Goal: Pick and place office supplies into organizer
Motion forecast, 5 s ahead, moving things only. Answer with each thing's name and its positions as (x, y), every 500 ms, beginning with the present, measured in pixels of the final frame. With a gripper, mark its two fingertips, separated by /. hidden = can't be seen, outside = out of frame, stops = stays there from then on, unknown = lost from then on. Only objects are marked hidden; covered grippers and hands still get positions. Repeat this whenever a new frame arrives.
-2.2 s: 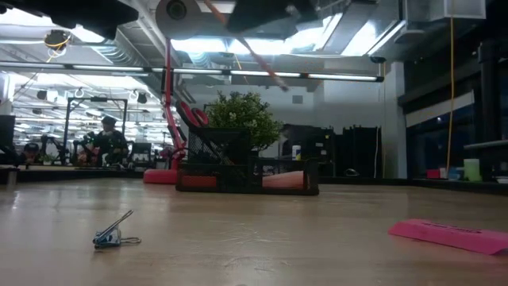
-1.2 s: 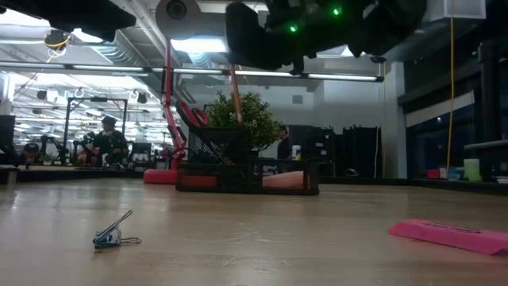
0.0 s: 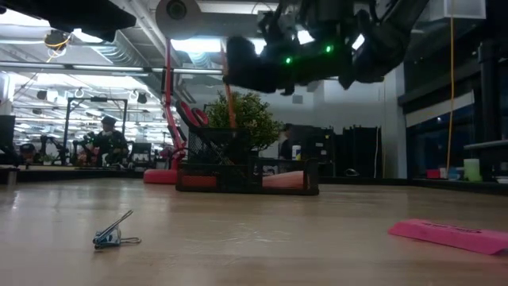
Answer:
orange pencil: (228, 93) (225, 110) (226, 113) (223, 132) (222, 143) stops
robot's left gripper: (134, 22)/(133, 22) (133, 22)/(133, 22) (134, 22)/(133, 22) (134, 22)/(133, 22) (133, 21)/(133, 21) (118, 4)/(118, 4) outside (113, 2)/(113, 2) (112, 8)/(112, 8) (112, 9)/(112, 9) (112, 16)/(112, 16)
robot's right gripper: (223, 77)/(226, 77) (220, 97)/(223, 98) (220, 102)/(223, 103) (213, 96)/(221, 98) (225, 43)/(235, 50) outside outside (415, 80)/(419, 99) (432, 148)/(439, 158) (420, 132)/(422, 148) (422, 171)/(430, 181)

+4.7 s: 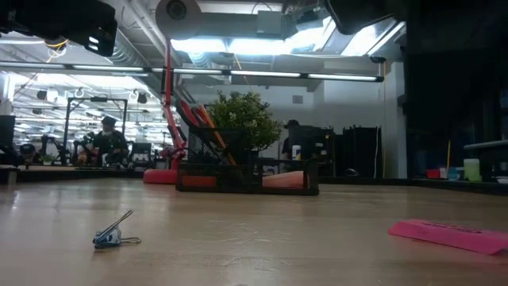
pink eraser: (451, 236) (451, 236) (451, 236) (451, 236) (451, 235) (450, 233) (449, 230) (418, 206) (303, 114) (253, 96) (225, 95)
robot's left gripper: (112, 13)/(112, 13) (112, 17)/(112, 16) (112, 20)/(111, 20) (112, 20)/(112, 20) (112, 20)/(112, 20) (112, 20)/(111, 20) (112, 20)/(112, 20) (112, 20)/(112, 20) (112, 18)/(112, 17) (129, 30)/(119, 11) (156, 55)/(150, 29)
robot's right gripper: (414, 133)/(422, 150) (412, 181)/(424, 190) (422, 233)/(436, 228) (452, 263)/(458, 248) (481, 272)/(478, 252) (472, 262)/(469, 249) (460, 257)/(456, 248) (406, 208)/(407, 203) (304, 105)/(309, 106) (260, 104)/(264, 103) (230, 99)/(234, 98)

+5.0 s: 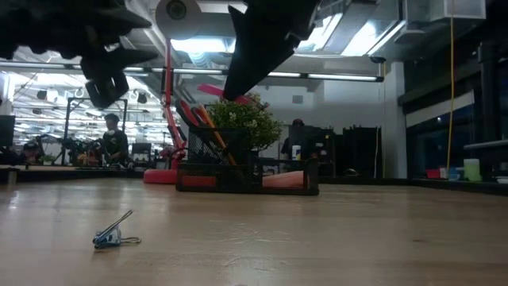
pink eraser: (225, 95) (217, 86) (217, 85) (216, 85) (213, 82) (211, 79) (208, 75) (206, 75) (208, 76) (214, 80) (211, 96)
robot's left gripper: (156, 55)/(150, 29) (184, 76)/(182, 49) (199, 86)/(199, 60) (198, 91)/(198, 65) (201, 86)/(200, 59) (209, 84)/(209, 57) (208, 85)/(208, 62) (209, 78)/(209, 75) (208, 77)/(207, 75) (216, 85)/(216, 83) (211, 110)/(211, 109)
robot's right gripper: (230, 99)/(234, 98) (223, 91)/(227, 89) (223, 90)/(227, 87) (223, 90)/(227, 87) (222, 89)/(226, 87) (214, 83)/(219, 81) (214, 81)/(219, 79) (214, 81)/(219, 78) (211, 82)/(217, 80) (231, 53)/(243, 53) (271, 52)/(271, 52)

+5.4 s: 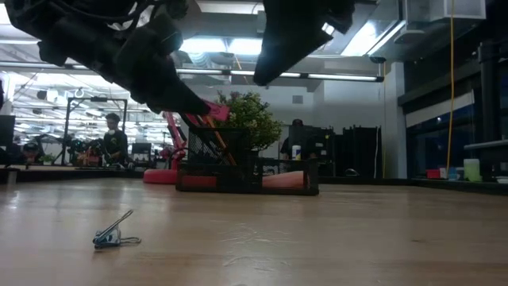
pink eraser: (209, 109) (204, 118) (203, 143) (201, 166) (198, 175) stops
robot's left gripper: (208, 112)/(208, 111) (204, 120)/(204, 120) (199, 148)/(199, 148) (205, 161)/(205, 161) (209, 149)/(210, 152) (200, 63)/(198, 61) (137, 2)/outside outside (119, 44)/(98, 7) (116, 153)/(96, 153) (124, 212)/(110, 237)
robot's right gripper: (260, 83)/(260, 83) (235, 79)/(235, 79) (245, 32)/(245, 32) (245, 37)/(245, 37) (245, 36)/(245, 36) (246, 33)/(246, 33) (255, 11)/(255, 11) outside outside outside outside

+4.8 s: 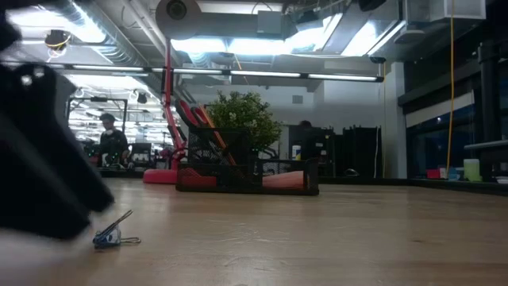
robot's left gripper: (116, 196)/(97, 214) (124, 218)/(111, 243) (128, 225)/(123, 244) (127, 240)/(125, 260) (114, 252)/(107, 276) (90, 245)/(72, 269) (94, 243)/(78, 265) (100, 240)/(91, 252) (111, 237)/(104, 250) (110, 240)/(105, 248) (118, 233)/(116, 238)

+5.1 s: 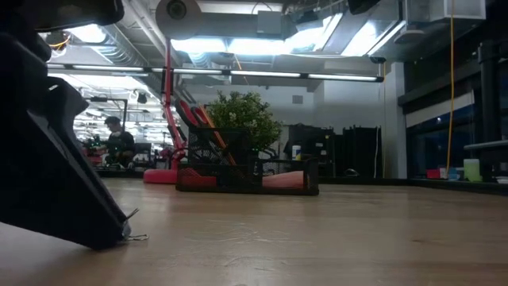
blue binder clip: (121, 231) (140, 137) (157, 67) (172, 92) (204, 112) (217, 130) (220, 134) (215, 143) (212, 147) (211, 150) (209, 153)
robot's left gripper: (121, 230)/(118, 234) (148, 122)/(147, 123) (150, 73)/(151, 73) (170, 98)/(171, 98) (205, 114)/(206, 114) (216, 129)/(218, 129) (220, 132)/(222, 133) (214, 140)/(215, 141) (207, 148)/(208, 149) (205, 155)/(206, 156) (204, 154)/(207, 156)

